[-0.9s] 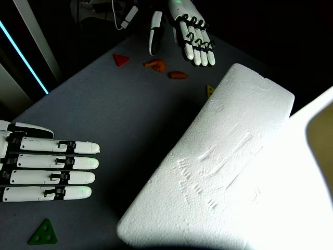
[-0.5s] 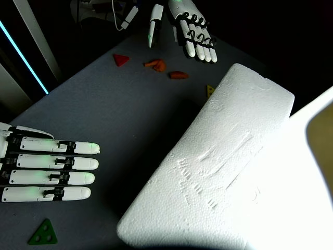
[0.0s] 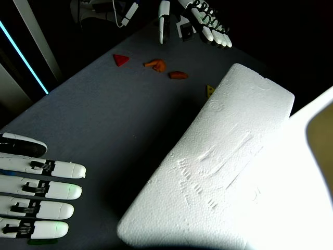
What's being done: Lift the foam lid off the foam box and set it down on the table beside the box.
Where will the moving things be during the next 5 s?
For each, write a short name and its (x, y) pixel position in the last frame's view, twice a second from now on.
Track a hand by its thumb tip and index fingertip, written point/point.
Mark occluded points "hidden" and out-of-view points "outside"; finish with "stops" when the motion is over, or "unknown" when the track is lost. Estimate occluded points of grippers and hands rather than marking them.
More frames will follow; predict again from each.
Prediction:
left robot hand: (46, 148)/(85, 171) (49, 173)/(80, 216) (79, 178)/(115, 230) (92, 197)/(127, 249) (101, 204)/(137, 249) (106, 213)/(140, 249) (112, 218)/(144, 249) (123, 209)/(146, 249) (132, 202)/(148, 249) (136, 205)/(147, 249) (138, 207)/(147, 249)
right robot hand: (161, 43)/(211, 40) (180, 43)/(237, 32) (190, 53)/(258, 45) (200, 60)/(265, 52) (205, 67)/(268, 61) (209, 73)/(271, 69) (213, 79)/(272, 76) (213, 84)/(272, 79) (214, 87)/(271, 81) stops

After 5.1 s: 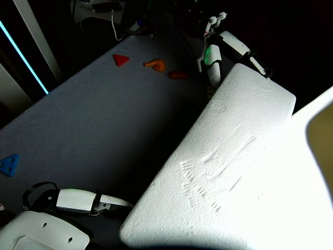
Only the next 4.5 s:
white foam lid: (225, 168) (225, 160) (220, 145) (200, 127) (176, 120) (150, 115) (135, 114) (134, 121) (133, 128) (132, 132)
left robot hand: (138, 208)/(147, 249) (134, 200)/(147, 249) (118, 183)/(142, 249) (89, 162)/(130, 231) (68, 150)/(107, 211) (49, 139)/(81, 191) (39, 131)/(68, 176) (41, 128)/(73, 167) (44, 125)/(78, 159) (46, 123)/(82, 154)
right robot hand: (216, 87)/(273, 83) (219, 81)/(281, 73) (219, 68)/(284, 56) (207, 50)/(269, 35) (191, 43)/(250, 32) (174, 39)/(229, 34) (162, 37)/(216, 36) (160, 39)/(213, 40) (158, 41)/(211, 44) (156, 42)/(210, 46)

